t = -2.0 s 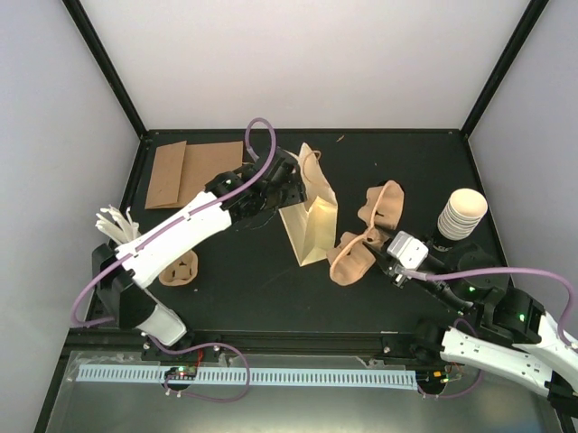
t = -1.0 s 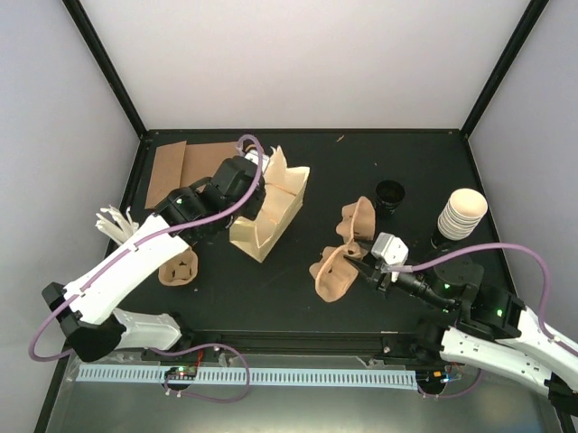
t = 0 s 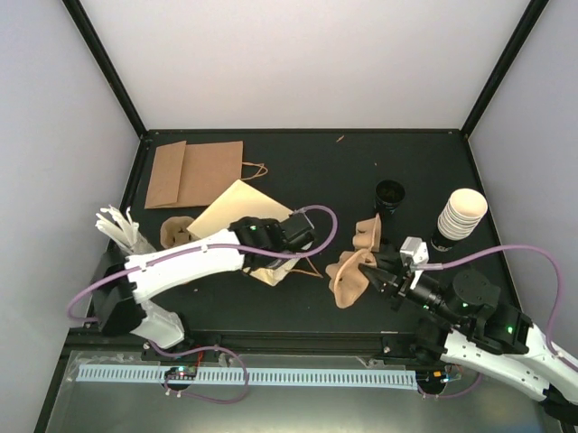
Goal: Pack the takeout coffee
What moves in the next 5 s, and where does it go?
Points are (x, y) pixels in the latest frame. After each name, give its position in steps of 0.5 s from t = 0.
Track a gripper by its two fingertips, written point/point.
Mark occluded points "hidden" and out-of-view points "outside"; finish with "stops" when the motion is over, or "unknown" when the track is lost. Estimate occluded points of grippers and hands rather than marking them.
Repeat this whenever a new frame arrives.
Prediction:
cream paper bag: (247, 231) (268, 241) (271, 243) (274, 246) (276, 246) (279, 244) stops
brown pulp cup carrier: (354, 262) (325, 283) (315, 281) (305, 279) (299, 284) (303, 300) (305, 311) (305, 318) (306, 304) (302, 287) (298, 269)
left gripper: (291, 256)/(286, 260) (288, 262)/(284, 266) (284, 262)/(280, 266) (281, 261)/(276, 265) (279, 259)/(274, 264) (278, 254)/(273, 258) (274, 247)/(270, 251) (269, 239)/(264, 244) stops
right gripper: (361, 262)/(359, 266) (333, 280)/(332, 285) (322, 279)/(321, 284) (312, 278)/(311, 283) (305, 283)/(304, 287) (310, 296)/(309, 300) (312, 307)/(312, 311) (312, 314)/(312, 319) (314, 303)/(313, 308) (310, 286)/(309, 290) (306, 269)/(305, 273)

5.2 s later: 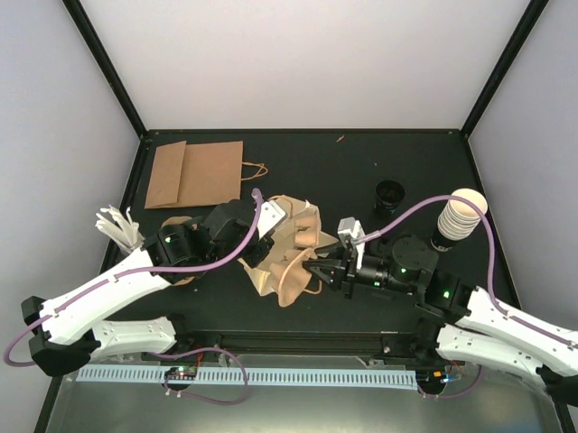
cream paper bag: (281, 243) (282, 245) (283, 246) (283, 246) (284, 246) (286, 245) (287, 242) (290, 242) (291, 247) (293, 252) (296, 255)
brown pulp cup carrier: (296, 261) (289, 261) (288, 261) (289, 259) (289, 256) (292, 255) (294, 250) (295, 248) (293, 253) (292, 258) (293, 261)
right gripper: (303, 261)/(303, 265) (295, 261)/(294, 265) (293, 261)/(292, 265) (294, 260)/(293, 265) (295, 255)/(294, 260) (300, 253)/(299, 258) (303, 247)/(302, 251) (304, 243)/(303, 247) (299, 250)/(299, 254) (298, 258)/(297, 262) (297, 262)/(296, 267)

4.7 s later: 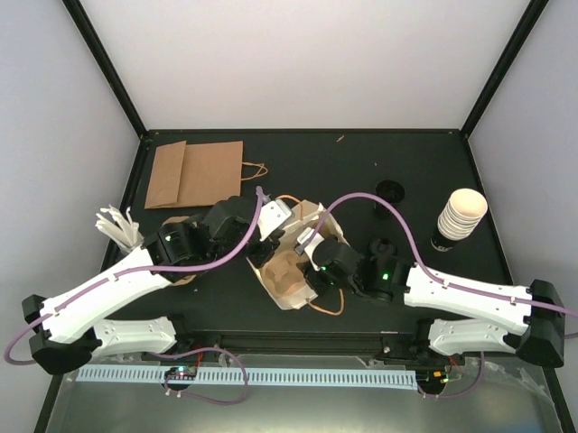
cream paper bag: (295, 254) (297, 256) (298, 257) (299, 258) (300, 258) (302, 260) (303, 261) (305, 262) (305, 262) (305, 266) (307, 269)
brown pulp cup carrier: (293, 261) (293, 261) (294, 262) (294, 262) (294, 262) (295, 263) (297, 263) (298, 263) (299, 264) (300, 266) (303, 270)
left gripper: (278, 244)/(274, 249) (280, 245)/(276, 250) (283, 246)/(278, 250) (284, 246)/(280, 251) (286, 246)/(281, 250) (288, 244)/(284, 249) (290, 244)/(285, 248) (291, 244)/(287, 248) (293, 245)/(288, 250) (294, 243)/(290, 248) (292, 236)/(290, 240)

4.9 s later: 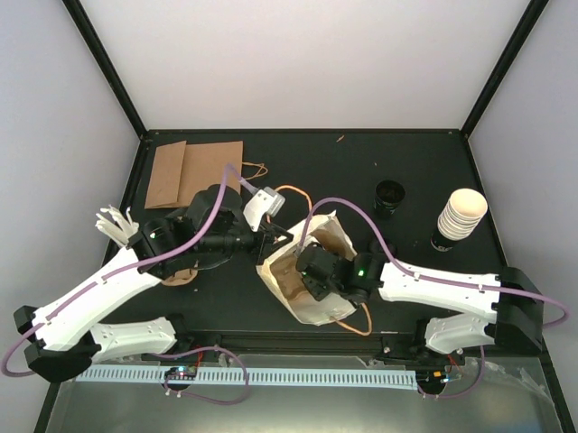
cream paper bag: (307, 269) (305, 271) (303, 272) (302, 273) (302, 273) (306, 268) (311, 257) (313, 252) (304, 261) (300, 262) (297, 262)
left gripper: (293, 235)/(290, 240) (289, 236)/(287, 241) (286, 238)/(284, 241) (284, 238)/(283, 242) (285, 238)/(283, 241) (288, 233)/(286, 237) (289, 224)/(288, 227) (289, 217)/(286, 220) (284, 224)/(281, 227) (279, 226)/(275, 230) (278, 229)/(274, 234)
right gripper: (302, 272)/(301, 276) (301, 275)/(300, 279) (300, 278)/(299, 282) (300, 280)/(299, 284) (300, 279)/(300, 284) (304, 277)/(302, 282) (305, 269)/(301, 277) (305, 265)/(298, 275) (301, 272)/(293, 280) (298, 271)/(291, 279) (298, 257)/(295, 271)

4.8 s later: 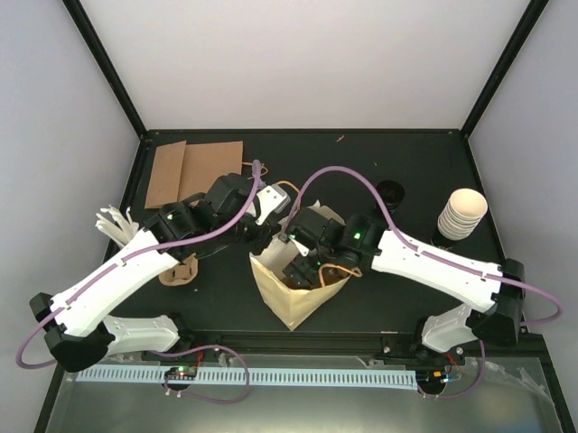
cream paper bag: (299, 265) (292, 256) (283, 245) (278, 240) (281, 249) (285, 260) (289, 263) (290, 248) (291, 217) (299, 198) (298, 194)
brown pulp cup carrier: (303, 273) (292, 263) (279, 252) (273, 243) (275, 245) (279, 251) (283, 255) (288, 254) (283, 227) (292, 211) hidden
left gripper: (279, 229)/(275, 234) (275, 229)/(272, 234) (268, 228)/(264, 232) (263, 237)/(258, 241) (266, 252)/(262, 255) (272, 261)/(267, 264) (274, 267)/(270, 269) (275, 238)/(271, 242) (279, 196)/(275, 200) (284, 166)/(281, 171) (281, 157)/(278, 164)
right gripper: (294, 267)/(287, 277) (304, 237)/(310, 260) (315, 225)/(328, 254) (322, 244)/(335, 271) (320, 258)/(334, 283) (314, 272)/(330, 295) (319, 284)/(335, 306) (326, 249)/(342, 274) (343, 227)/(355, 248) (352, 222)/(360, 242) (353, 222)/(358, 245)

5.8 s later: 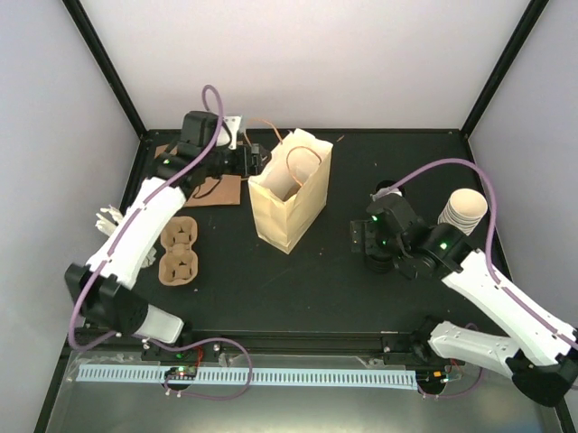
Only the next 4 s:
left gripper: (270, 152)/(267, 164) (228, 183)/(218, 216) (230, 218)/(221, 247) (236, 237)/(225, 262) (239, 239)/(227, 266) stops
right gripper: (351, 222)/(352, 252) (355, 218)/(356, 248) (395, 184)/(389, 213) (425, 176)/(427, 202) (437, 190)/(452, 210) (434, 196)/(448, 213) (434, 197)/(447, 213) (436, 194)/(449, 210) (438, 191)/(451, 207)

